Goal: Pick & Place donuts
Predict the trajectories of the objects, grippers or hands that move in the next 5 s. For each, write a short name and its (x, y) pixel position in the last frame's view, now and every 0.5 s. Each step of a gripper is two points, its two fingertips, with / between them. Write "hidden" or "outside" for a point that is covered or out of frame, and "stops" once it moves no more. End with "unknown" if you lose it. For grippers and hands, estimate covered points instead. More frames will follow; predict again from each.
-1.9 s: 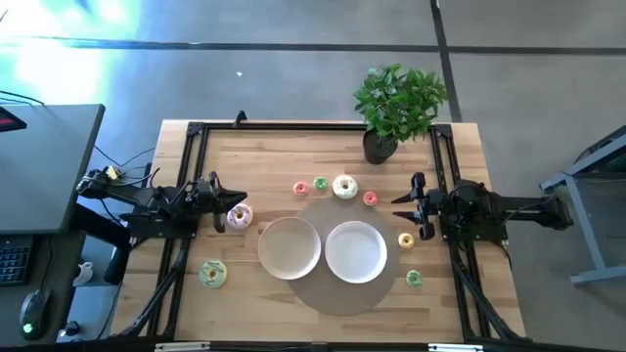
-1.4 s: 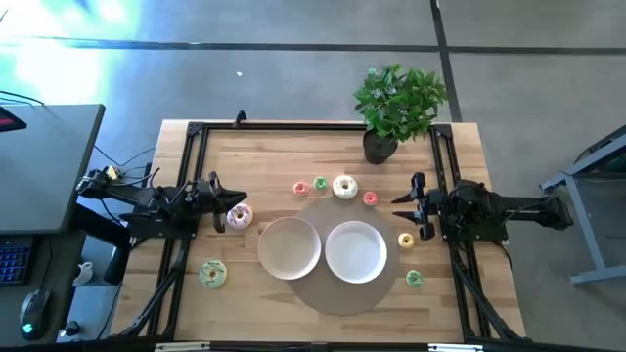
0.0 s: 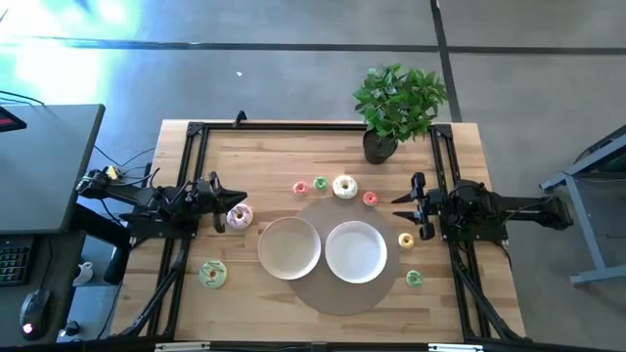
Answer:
large pink striped donut: (240, 216) (240, 216) (240, 216) (240, 216) (240, 216) (240, 216) (241, 215) (259, 216) (274, 219) (278, 227) (278, 230)
robot's left gripper: (247, 195)/(247, 196) (247, 195)/(247, 197) (248, 206)/(248, 207) (246, 199)/(246, 200) (240, 182)/(243, 192) (249, 197)/(253, 205) (245, 213)/(251, 219) (252, 217)/(252, 217) (282, 226)/(282, 227) (285, 230)/(287, 238) (264, 231)/(269, 241)
robot's right gripper: (393, 212)/(392, 203) (393, 212)/(392, 203) (393, 212)/(392, 203) (395, 209)/(393, 199) (400, 173)/(404, 165) (391, 177)/(393, 168) (376, 173)/(378, 164) (375, 153)/(380, 144) stops

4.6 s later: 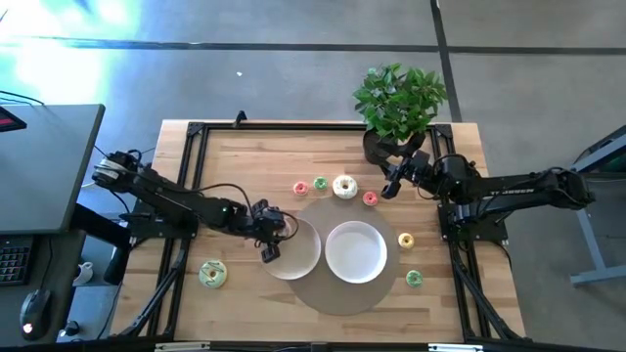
large green striped donut: (212, 274) hidden hidden hidden hidden hidden (274, 252) (285, 255) stops
robot's left gripper: (285, 229)/(288, 239) (258, 239)/(264, 248) (217, 271)/(228, 276) (217, 285)/(228, 288) (223, 281)/(228, 283) (243, 273)/(243, 273) (279, 249)/(279, 249) (281, 261)/(283, 263) (282, 246)/(288, 254) (276, 214)/(282, 221) (265, 177)/(270, 184)
robot's right gripper: (372, 153)/(377, 144) (371, 154)/(376, 145) (375, 149)/(381, 140) (378, 145)/(384, 136) (350, 169)/(351, 159) (332, 180)/(333, 171) (331, 181)/(332, 171) (336, 185)/(336, 176) (350, 197)/(350, 187) (346, 199)/(347, 187) (346, 198)/(347, 192)

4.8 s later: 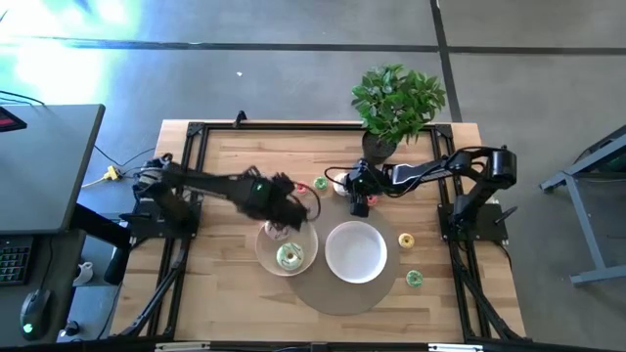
large white sprinkled donut: (344, 184) (327, 201) (309, 219) (299, 226) (293, 231) (295, 233) stops
robot's left gripper: (267, 188)/(273, 195) (277, 169)/(280, 176) (281, 169)/(284, 176) (279, 166)/(282, 174) (281, 175)/(283, 183) (294, 178)/(295, 186) (295, 181)/(296, 189) (305, 188)/(306, 196) (309, 188)/(310, 196) (314, 181)/(316, 189) (314, 181)/(316, 189)
robot's right gripper: (347, 195)/(349, 185) (331, 199)/(331, 197) (314, 228)/(314, 228) (294, 235)/(295, 234) (299, 246)/(300, 240) (310, 243)/(312, 232) (333, 244)/(333, 231) (365, 240)/(368, 229) (394, 242)/(398, 233) (403, 245)/(408, 238) (405, 245)/(405, 244)

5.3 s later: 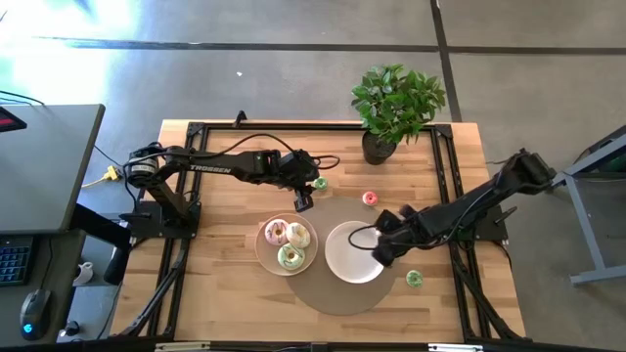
small yellow donut: (381, 233) (365, 235) (361, 237) (357, 238) stops
small pink donut: (370, 198) (370, 198) hidden hidden hidden hidden hidden (370, 249) stops
robot's left gripper: (314, 181)/(316, 189) (314, 182)/(316, 190) (314, 181)/(316, 189) (314, 181)/(316, 189) (314, 181)/(316, 189) (314, 181)/(316, 189) (314, 181)/(316, 189) (311, 184)/(313, 191) (311, 192)/(314, 200) (306, 186)/(309, 193) (301, 185)/(301, 185)
robot's right gripper: (381, 236)/(382, 236) (362, 239)/(363, 238) (358, 230)/(361, 222) (364, 201)/(368, 194) (366, 201)/(371, 195) (367, 202)/(367, 201) (364, 236)/(364, 236) (369, 254)/(370, 251) stops

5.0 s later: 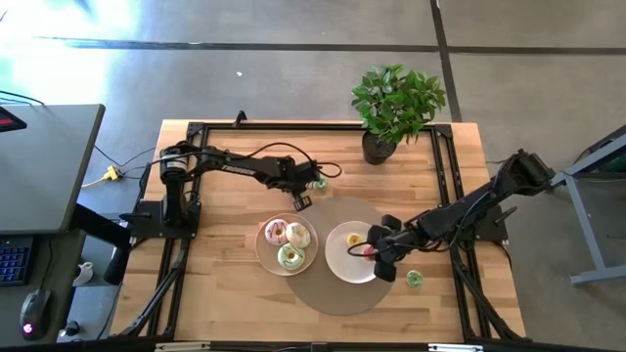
small green donut: (320, 184) (320, 184) (320, 184) (320, 184) hidden hidden hidden hidden hidden hidden (349, 232)
robot's left gripper: (301, 185)/(301, 185) (333, 218)/(333, 218) (340, 241)/(339, 245) (339, 219)/(340, 229) (330, 182)/(333, 191) (324, 180)/(327, 187) (343, 214)/(343, 214) (350, 225)/(350, 226) (351, 229)/(352, 234) (352, 233)/(352, 244) (332, 213)/(333, 223)
robot's right gripper: (370, 258)/(371, 250) (370, 256)/(372, 248) (369, 253)/(370, 244) (368, 252)/(370, 243) (367, 249)/(369, 240) (366, 246)/(368, 237) (366, 244)/(368, 236) (381, 266)/(382, 257) (411, 289)/(413, 281) (411, 288)/(413, 280) (413, 285)/(417, 277)

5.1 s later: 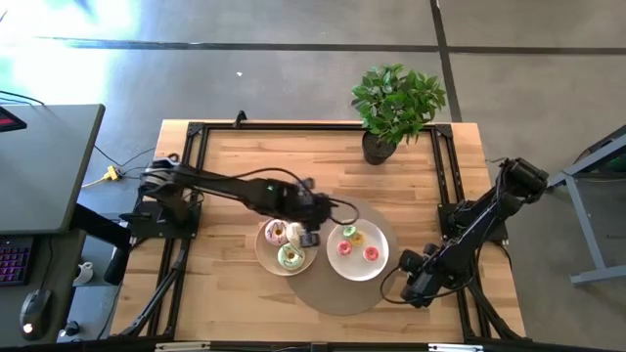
robot's left gripper: (324, 210)/(325, 220) (281, 189)/(285, 198) (282, 201)/(286, 210) (280, 201)/(284, 210) (262, 191)/(266, 200) (242, 179)/(245, 189) (243, 186)/(244, 195) (237, 189)/(238, 198) (242, 195)/(243, 204) stops
robot's right gripper: (412, 283)/(415, 276) (386, 282)/(386, 282) (352, 264)/(352, 264) (359, 271)/(359, 265) (374, 246)/(373, 238) (401, 194)/(402, 185) (409, 190)/(410, 180) (400, 200)/(400, 190) (405, 205)/(405, 196) (403, 208)/(402, 199) (401, 209)/(400, 200)

